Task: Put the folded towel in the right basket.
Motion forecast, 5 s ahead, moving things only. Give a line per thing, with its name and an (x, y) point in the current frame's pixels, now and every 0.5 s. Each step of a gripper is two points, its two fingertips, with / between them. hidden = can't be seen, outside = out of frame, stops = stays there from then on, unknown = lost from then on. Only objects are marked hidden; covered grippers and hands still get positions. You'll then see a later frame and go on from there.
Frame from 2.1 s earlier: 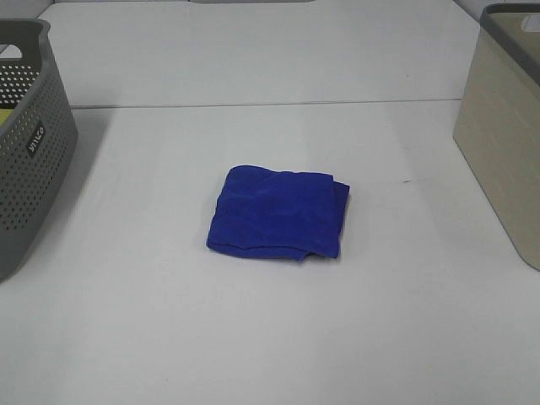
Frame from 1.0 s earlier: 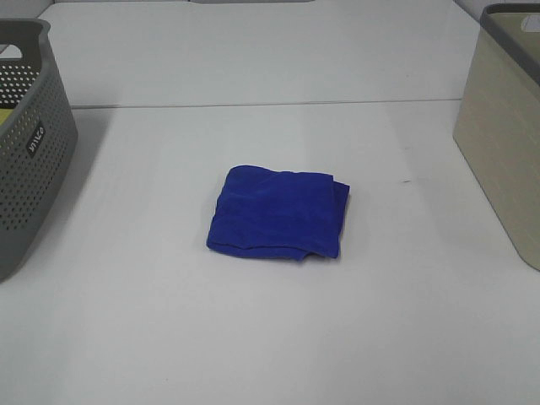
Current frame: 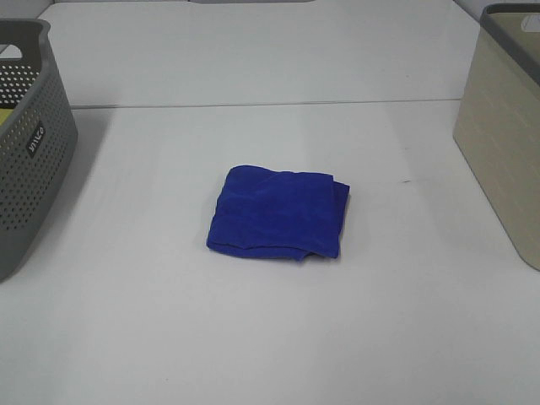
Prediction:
black robot gripper: outside outside outside outside outside outside outside outside outside (324, 121)/(369, 140) (321, 190)/(368, 213)

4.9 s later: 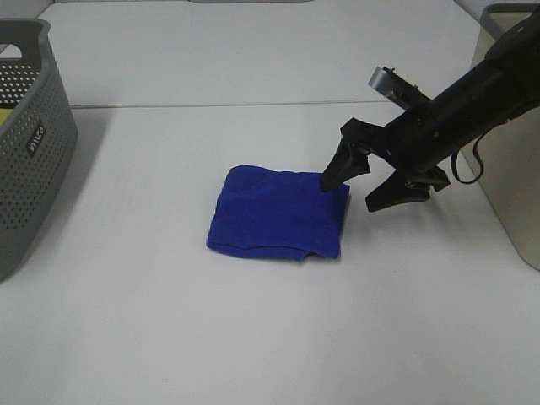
folded blue towel: (278, 213) (278, 213) (278, 213) (271, 213) (239, 212) (232, 205) (285, 173) (417, 61) hidden (536, 48) (536, 49)
black robot gripper: (323, 188)/(370, 209) (314, 196)/(363, 223) (306, 205)/(357, 236) (267, 212)/(314, 239) (249, 232)/(271, 242) (247, 231)/(254, 232) (282, 169)/(289, 174) (412, 47)/(419, 53) outside outside outside

